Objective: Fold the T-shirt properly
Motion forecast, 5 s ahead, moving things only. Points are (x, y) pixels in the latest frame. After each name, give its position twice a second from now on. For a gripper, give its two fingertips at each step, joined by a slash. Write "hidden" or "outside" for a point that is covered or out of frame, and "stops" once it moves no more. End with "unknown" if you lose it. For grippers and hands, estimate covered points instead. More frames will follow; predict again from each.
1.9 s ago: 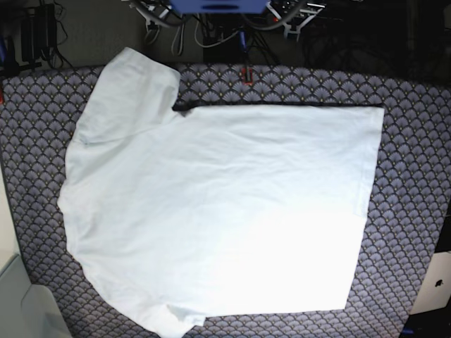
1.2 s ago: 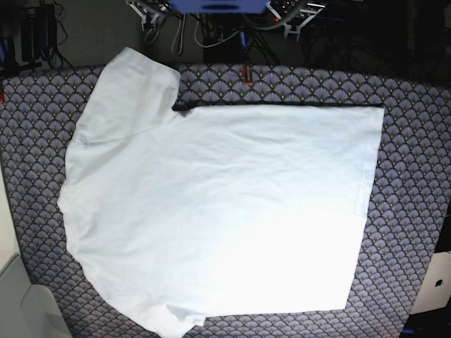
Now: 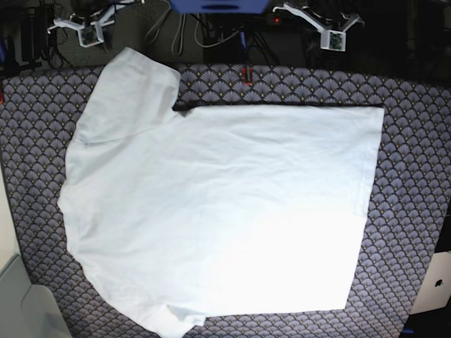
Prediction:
robot's left gripper: (303, 46)/(302, 46) (332, 67)/(315, 64) (358, 74)/(342, 72) (368, 75)/(352, 74) (376, 80)/(360, 79) (373, 104)/(358, 106) (390, 104)/(369, 110) (389, 108)/(366, 115) (387, 116)/(365, 123) (379, 113)/(365, 117) (373, 118)/(372, 119)
robot's right gripper: (111, 50)/(110, 50) (117, 86)/(100, 89) (110, 85)/(96, 87) (113, 80)/(99, 81) (124, 77)/(121, 77) (122, 81)/(120, 81) (120, 81)/(119, 81) (118, 81)/(116, 81) (118, 81)/(117, 81) (118, 81)/(117, 81) (115, 90)/(113, 91)

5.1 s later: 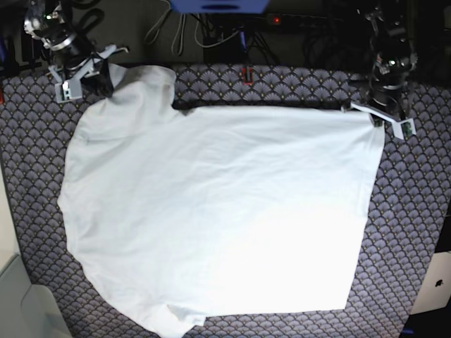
white T-shirt: (211, 204) (211, 210) (211, 229) (211, 236) stops
robot's left gripper: (376, 123)/(374, 124) (378, 149)/(376, 149) (374, 178)/(372, 178) (373, 195)/(371, 196) (370, 207)/(369, 207) (377, 208)/(363, 216) (381, 182)/(366, 189) (383, 170)/(368, 177) (380, 173)/(365, 180) (381, 183)/(367, 190) (377, 181)/(363, 189)
robot's right gripper: (111, 94)/(110, 95) (90, 127)/(88, 127) (78, 176)/(76, 177) (78, 197)/(76, 198) (84, 207)/(83, 208) (90, 204)/(80, 207) (91, 182)/(74, 188) (95, 168)/(79, 174) (91, 163)/(74, 167) stops

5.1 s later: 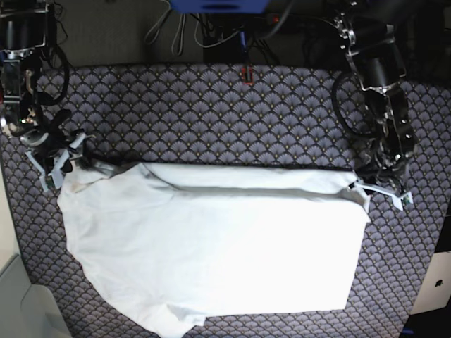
white T-shirt: (210, 238) (210, 237) (211, 233) (212, 224) (214, 214) (215, 207) (218, 196) (221, 183) (222, 177) (222, 173) (221, 166)
robot's left gripper: (377, 181)/(363, 189) (367, 185)/(366, 186) (371, 184)/(369, 184) (376, 167)/(374, 168) (398, 168)/(396, 168) (400, 167)/(398, 168) (395, 133)/(393, 134) (399, 118)/(397, 118) (402, 114)/(400, 115) (401, 111)/(399, 112) (399, 106)/(397, 107)
robot's right gripper: (90, 165)/(74, 169) (84, 167)/(82, 167) (86, 157)/(84, 157) (74, 153)/(72, 154) (63, 141)/(61, 143) (52, 148)/(50, 149) (59, 119)/(57, 120) (62, 101)/(60, 103) (63, 90)/(62, 91) (63, 90)/(61, 91) (67, 78)/(64, 81)

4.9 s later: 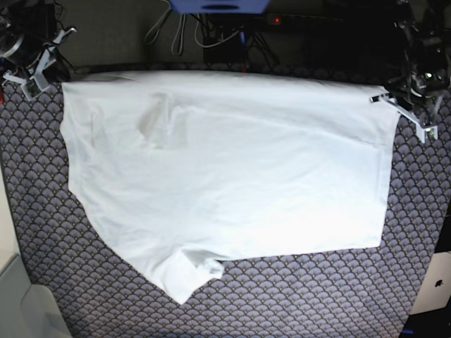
robot's left gripper: (400, 106)/(398, 107) (404, 103)/(388, 105) (405, 104)/(389, 106) (425, 125)/(409, 129) (412, 180)/(396, 188) (400, 208)/(385, 215) (388, 231)/(373, 236) (393, 233)/(378, 239) (394, 221)/(379, 227) (393, 220)/(378, 225) (400, 229)/(385, 235)
robot's right gripper: (68, 77)/(66, 79) (71, 74)/(57, 84) (68, 75)/(54, 86) (41, 104)/(26, 113) (60, 168)/(46, 179) (90, 215)/(78, 224) (111, 242)/(98, 248) (111, 246)/(98, 250) (107, 236)/(93, 239) (111, 222)/(98, 226) (110, 224)/(109, 225)

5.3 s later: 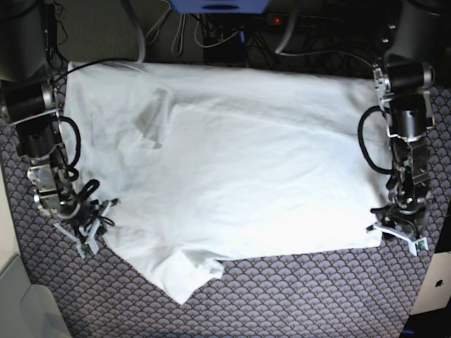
robot's left gripper: (401, 233)/(386, 239) (404, 233)/(390, 240) (389, 239)/(374, 243) (385, 220)/(370, 224) (373, 219)/(365, 222) (368, 223)/(367, 223) (381, 239)/(381, 239) (379, 226)/(376, 227) (391, 226)/(361, 239) (383, 216)/(365, 224) (374, 219)/(372, 220)

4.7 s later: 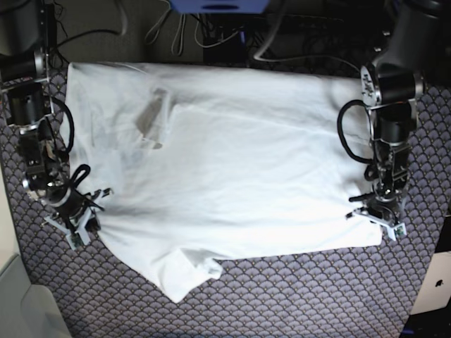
white T-shirt: (220, 163) (219, 162) (218, 158) (218, 150) (219, 141) (218, 134) (216, 129) (215, 125) stops
robot's left gripper: (374, 219)/(372, 220) (374, 219)/(372, 220) (380, 228)/(378, 229) (393, 213)/(391, 214) (397, 200)/(395, 202) (391, 181)/(389, 182) (388, 159)/(386, 160) (392, 150)/(390, 151) (386, 139)/(384, 140) (389, 145)/(387, 146) (387, 135)/(385, 136)
robot's right gripper: (100, 228)/(99, 228) (97, 231)/(96, 231) (92, 217)/(91, 218) (87, 193)/(85, 194) (87, 172)/(86, 172) (77, 154)/(76, 154) (69, 149)/(68, 150) (78, 136)/(77, 136) stops

